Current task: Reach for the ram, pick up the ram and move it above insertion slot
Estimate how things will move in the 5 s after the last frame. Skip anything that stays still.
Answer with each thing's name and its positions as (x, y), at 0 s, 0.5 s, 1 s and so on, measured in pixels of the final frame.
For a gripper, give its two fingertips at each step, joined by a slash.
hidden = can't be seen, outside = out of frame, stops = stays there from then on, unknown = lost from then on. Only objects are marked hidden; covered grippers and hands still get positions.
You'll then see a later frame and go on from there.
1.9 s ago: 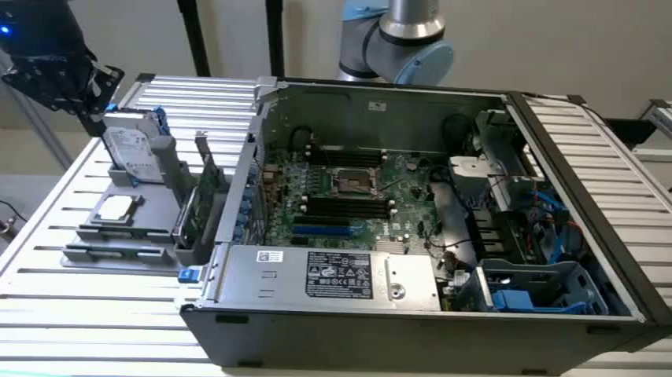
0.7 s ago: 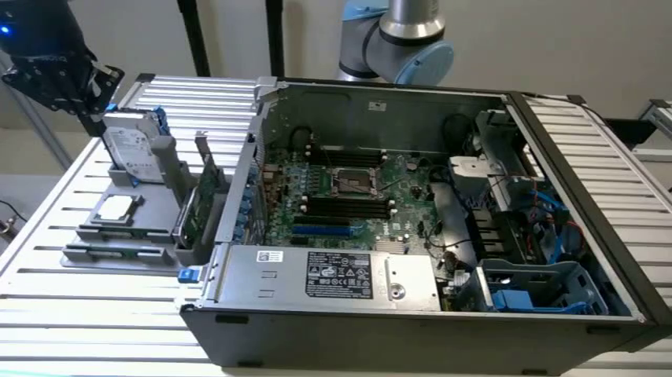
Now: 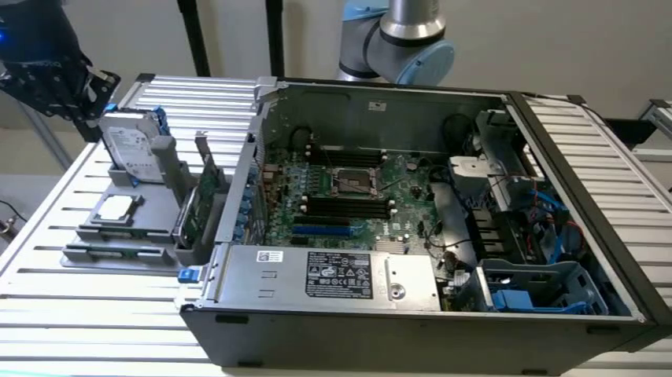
gripper: (97, 137)/(96, 136) (90, 147)/(90, 147) (85, 157)/(85, 157) (84, 166)/(84, 166) (84, 174)/(83, 173) (86, 178)/(85, 178) stops

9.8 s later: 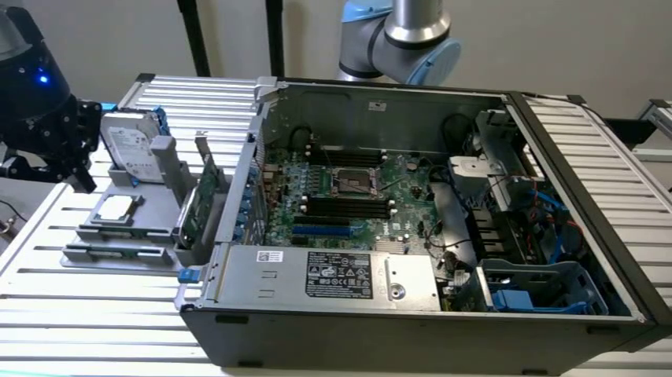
gripper: (88, 190)/(87, 190) (88, 190)/(87, 191) (88, 190)/(87, 191) (88, 190)/(87, 191) (94, 185)/(82, 197) (99, 186)/(81, 205) (101, 191)/(84, 210) (102, 195)/(85, 215) (103, 200)/(87, 219) (104, 204)/(89, 224) (106, 209)/(91, 228)

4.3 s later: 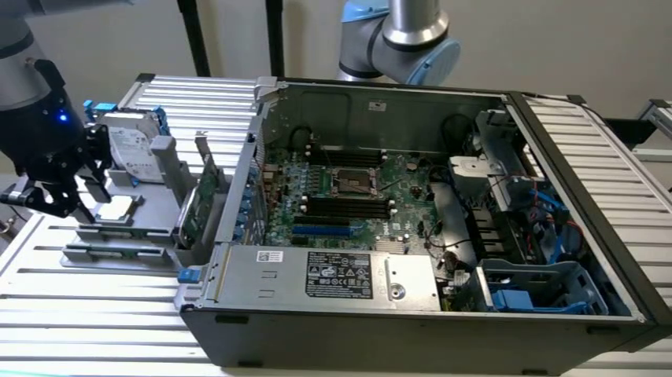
gripper: (104, 203)/(88, 222) (105, 207)/(90, 227) (107, 212)/(93, 232) (108, 220)/(94, 240) (109, 226)/(95, 246) (111, 230)/(99, 250) (114, 234)/(102, 254) (116, 238)/(105, 257) (119, 241)/(108, 261) (121, 243)/(111, 263) (124, 244)/(114, 264)

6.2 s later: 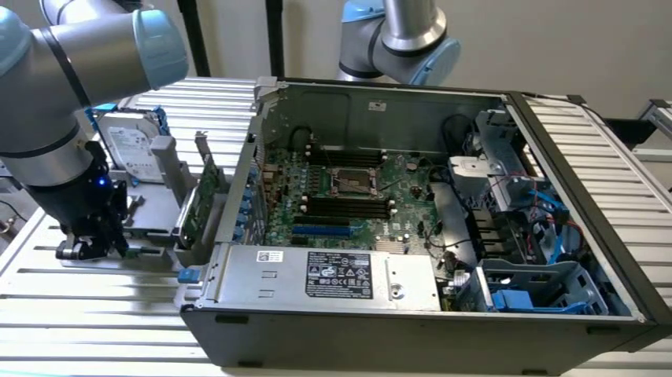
green RAM stick: (116, 252) (116, 252) (116, 252) (116, 252) (114, 249) (111, 245) (108, 239) (105, 230) (105, 221) (110, 210) (117, 199)
gripper: (122, 250)/(117, 260) (121, 252)/(118, 258) (120, 254)/(119, 256) (120, 254)/(119, 256) (119, 252)/(117, 254) (117, 249)/(116, 251) (112, 242)/(111, 244) (108, 233)/(107, 235) (107, 223)/(106, 225) (113, 212)/(112, 214) (120, 201)/(119, 203)

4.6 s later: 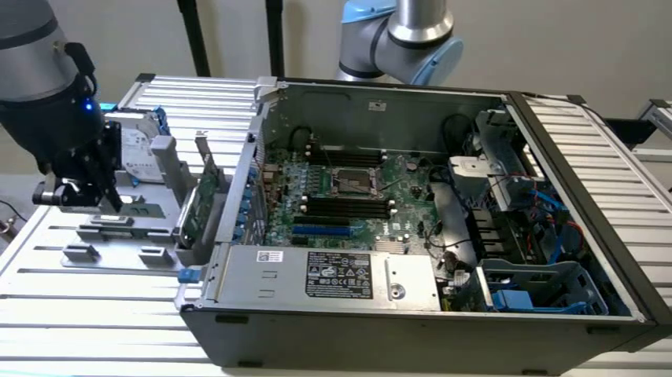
green RAM stick: (111, 208) (119, 197) (128, 186) (140, 175) (153, 165) (173, 157) (193, 152) (215, 149) (237, 149) (258, 150) (278, 152)
gripper: (114, 210)/(113, 212) (122, 199)/(121, 201) (133, 188)/(132, 190) (145, 176)/(145, 178) (163, 166)/(162, 168) (182, 157)/(182, 159) (204, 151)/(203, 153) (225, 148)/(225, 150) (246, 148)/(246, 150) (267, 148)/(267, 150) (287, 149)/(287, 151)

